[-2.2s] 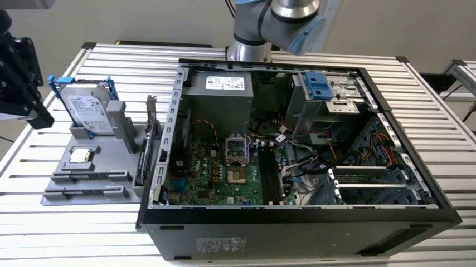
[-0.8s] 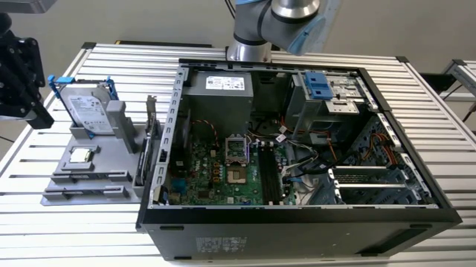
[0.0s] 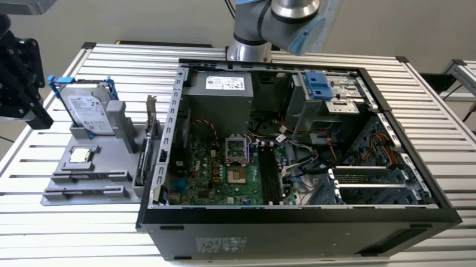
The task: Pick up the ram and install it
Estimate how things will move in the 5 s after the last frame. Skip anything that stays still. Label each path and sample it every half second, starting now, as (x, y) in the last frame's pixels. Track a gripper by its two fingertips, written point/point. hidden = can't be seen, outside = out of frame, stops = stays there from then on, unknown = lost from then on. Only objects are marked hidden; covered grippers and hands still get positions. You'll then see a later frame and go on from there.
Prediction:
gripper: (43, 127)/(43, 127) (41, 128)/(41, 128) (42, 131)/(42, 131) (42, 133)/(42, 133) (43, 135)/(43, 135) (42, 138)/(42, 138) (41, 140)/(41, 140) (41, 141)/(41, 141) stops

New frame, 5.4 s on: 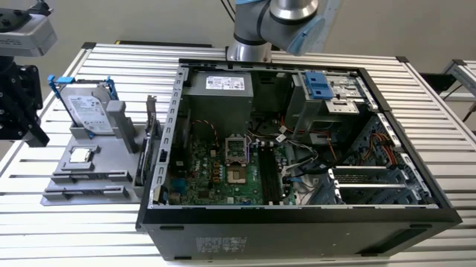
gripper: (41, 145)/(41, 145) (43, 145)/(43, 145) (26, 165)/(53, 118) (29, 165)/(56, 118) (33, 165)/(59, 118) (35, 165)/(61, 118) (35, 165)/(61, 118) (35, 166)/(61, 119) (34, 167)/(60, 120) stops

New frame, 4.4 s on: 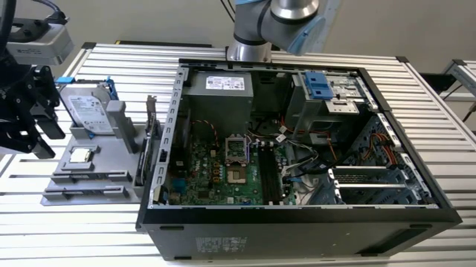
gripper: (35, 168)/(61, 121) (36, 169)/(62, 122) (39, 171)/(63, 124) (41, 172)/(64, 126) (42, 174)/(64, 127) (42, 175)/(64, 128) (42, 175)/(64, 129) (40, 174)/(62, 128) stops

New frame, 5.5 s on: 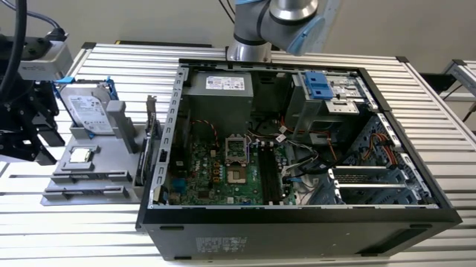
gripper: (38, 175)/(60, 129) (40, 175)/(62, 129) (40, 175)/(62, 129) (42, 175)/(64, 129) (42, 175)/(64, 129) (45, 175)/(67, 129) stops

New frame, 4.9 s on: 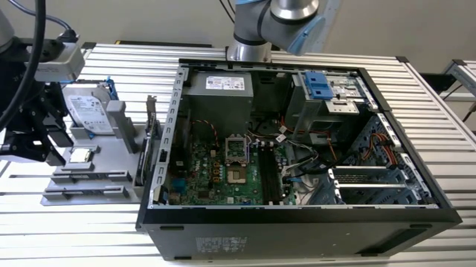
gripper: (48, 175)/(69, 129) (48, 176)/(68, 130) (47, 176)/(68, 130) (49, 179)/(70, 133) (51, 180)/(70, 134) (51, 181)/(70, 136) (50, 182)/(69, 137) (49, 183)/(68, 138) stops

